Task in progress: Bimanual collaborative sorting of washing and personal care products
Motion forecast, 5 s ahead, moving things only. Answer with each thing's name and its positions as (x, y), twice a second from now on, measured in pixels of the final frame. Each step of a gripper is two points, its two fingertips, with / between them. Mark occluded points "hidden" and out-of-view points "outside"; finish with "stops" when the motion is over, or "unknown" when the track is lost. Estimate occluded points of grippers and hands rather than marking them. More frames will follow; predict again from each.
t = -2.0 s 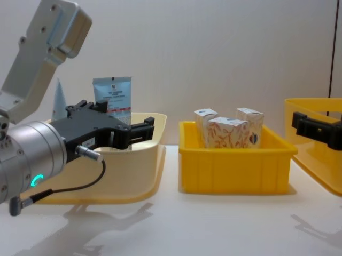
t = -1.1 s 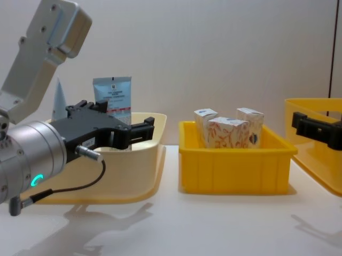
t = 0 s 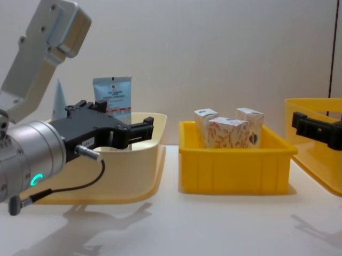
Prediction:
blue and white cleanser tube: (114, 124) (114, 124) (114, 124) (114, 124) (114, 124) (114, 124) (113, 124) (110, 121) (114, 105) (126, 73) (139, 49)
left gripper: (102, 108)/(149, 128) (91, 104)/(137, 119) (89, 108)/(133, 120) (91, 111)/(134, 121) (93, 114)/(135, 122) (96, 116)/(133, 125) (99, 118)/(128, 125) (103, 117)/(121, 122) (109, 101)/(122, 103) (121, 67)/(135, 68) (134, 41)/(150, 41)

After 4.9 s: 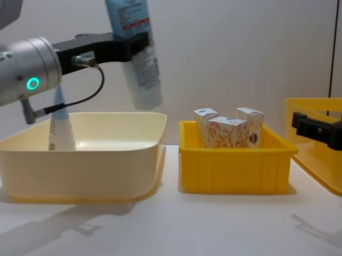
blue and white cleanser tube: (135, 47) (155, 55) (175, 64) (196, 73) stops
left gripper: (130, 39)/(146, 39) (150, 48)/(166, 48) (170, 57)/(186, 57) (190, 65)/(206, 66) (190, 66)/(206, 67) (190, 67)/(205, 68) (190, 68)/(205, 69) (190, 68)/(205, 69) (190, 68)/(206, 68) (190, 67)/(206, 68) (186, 67)/(209, 68)
right gripper: (297, 121)/(341, 113) (294, 121)/(340, 113) (291, 120)/(338, 113) (287, 120)/(337, 113) (248, 120)/(297, 109) (208, 120)/(257, 105) (187, 122)/(236, 106) (182, 124)/(231, 108) (183, 123)/(226, 110) (188, 121)/(219, 112) (189, 121)/(218, 112)

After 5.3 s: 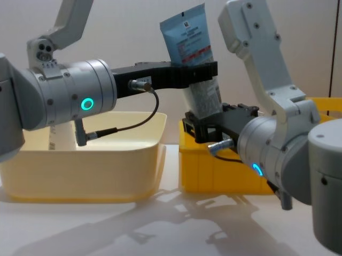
blue and white cleanser tube: (198, 74) (212, 61) hidden hidden hidden hidden (341, 59) hidden hidden hidden hidden
left gripper: (182, 67)/(214, 69) (176, 67)/(219, 69) (176, 67)/(219, 69) (176, 67)/(219, 69) (176, 67)/(219, 69) (176, 67)/(219, 69) (176, 67)/(219, 69) (176, 67)/(219, 69) (176, 67)/(219, 69) (164, 76)/(207, 82) (147, 87)/(191, 97)
right gripper: (190, 121)/(219, 112) (204, 109)/(232, 101) outside outside outside outside outside outside (338, 105)/(341, 102) (337, 90)/(341, 88) (335, 73)/(341, 70)

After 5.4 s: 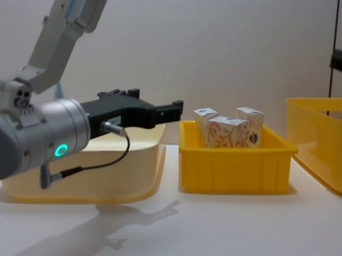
left gripper: (135, 97)/(179, 110) (115, 104)/(161, 122) (103, 108)/(150, 128) stops
right gripper: (334, 59)/(341, 56) (315, 91)/(341, 85) (298, 117)/(341, 110) (293, 118)/(339, 111) (288, 118)/(336, 112) (271, 118)/(318, 111) (252, 118)/(295, 110) (232, 117)/(273, 109) (220, 127)/(259, 118) (217, 137)/(253, 128) (221, 136)/(249, 129)

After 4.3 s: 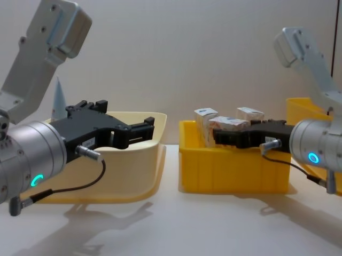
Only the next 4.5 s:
soap box with orange leaf pattern: (228, 145) (229, 145) (231, 141) (244, 112) (289, 57) hidden hidden hidden hidden hidden
right gripper: (216, 136)/(255, 126) (219, 138)/(250, 131) (223, 133)/(248, 127) (238, 102)/(260, 98) (285, 45)/(307, 41) outside outside outside outside outside

